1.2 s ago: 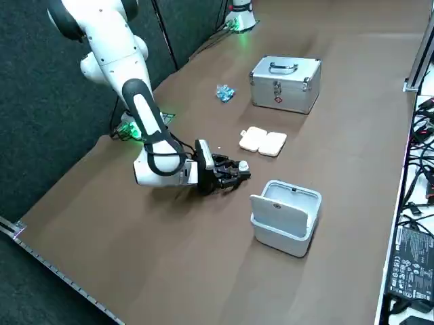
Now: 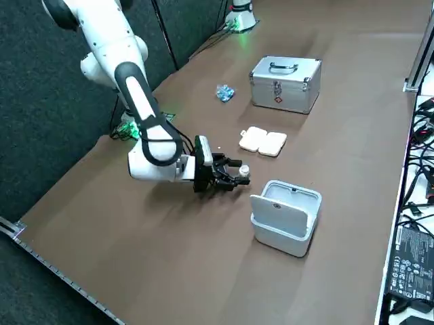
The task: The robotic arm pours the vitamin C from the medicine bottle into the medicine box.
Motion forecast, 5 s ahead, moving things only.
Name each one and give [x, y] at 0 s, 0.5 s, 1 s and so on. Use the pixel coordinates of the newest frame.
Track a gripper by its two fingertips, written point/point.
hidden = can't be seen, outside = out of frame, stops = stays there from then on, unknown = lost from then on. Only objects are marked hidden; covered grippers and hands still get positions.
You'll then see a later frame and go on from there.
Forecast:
black two-finger gripper: [250, 181]/[242, 163] [245, 176]/[239, 158] [243, 170]/[237, 153] [248, 161]/[240, 144] [253, 153]/[244, 135] [258, 146]/[250, 126] [258, 136]/[254, 115] [257, 126]/[257, 104] [256, 115]/[260, 93] [256, 94]/[263, 73] [256, 73]/[265, 53]

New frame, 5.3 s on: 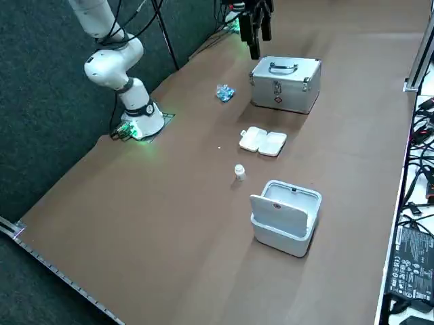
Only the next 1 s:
black two-finger gripper: [256, 59]/[267, 40] [251, 53]/[265, 35] [246, 48]/[262, 30]

